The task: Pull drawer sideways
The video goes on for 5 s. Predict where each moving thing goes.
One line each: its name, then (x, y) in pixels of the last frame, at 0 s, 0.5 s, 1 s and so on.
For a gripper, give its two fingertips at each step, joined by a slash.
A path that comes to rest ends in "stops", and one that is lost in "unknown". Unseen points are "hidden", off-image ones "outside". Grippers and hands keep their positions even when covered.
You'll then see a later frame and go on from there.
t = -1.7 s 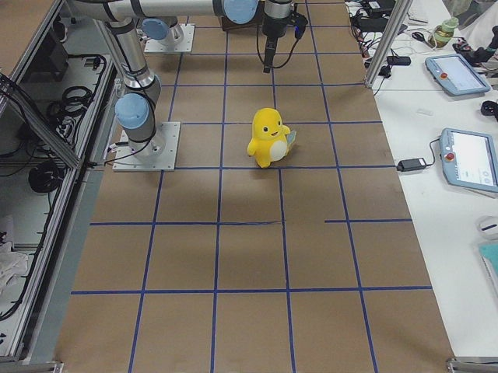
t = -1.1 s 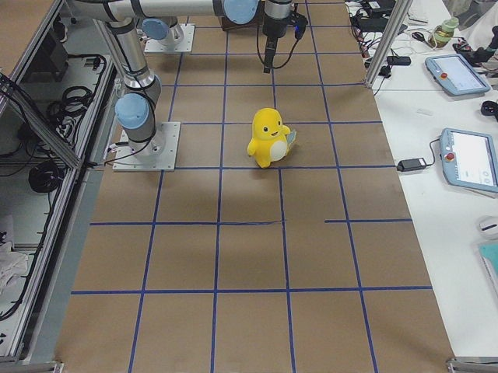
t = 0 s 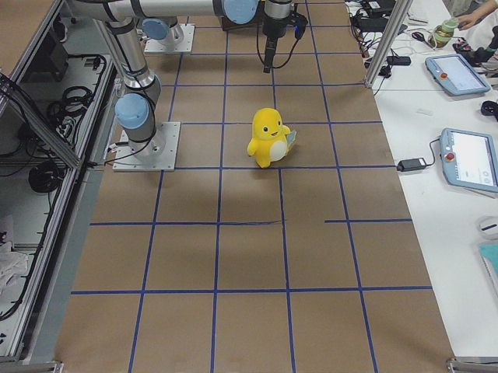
robot's left gripper: outside outside (248, 2)/(248, 17) (244, 5)/(240, 22) (248, 2)/(241, 18) outside/(244, 12) outside/(245, 9) outside/(247, 3) stops

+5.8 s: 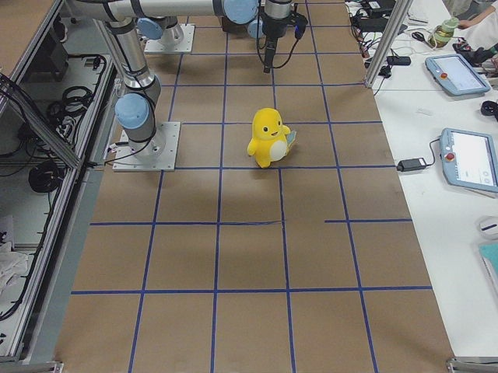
robot's left gripper: (252, 2)/(250, 7) (253, 3)/(251, 8) (254, 5)/(251, 10) (256, 7)/(254, 11) (256, 8)/(254, 13) (257, 7)/(253, 14) (259, 2)/(253, 20) outside/(253, 17) outside outside outside

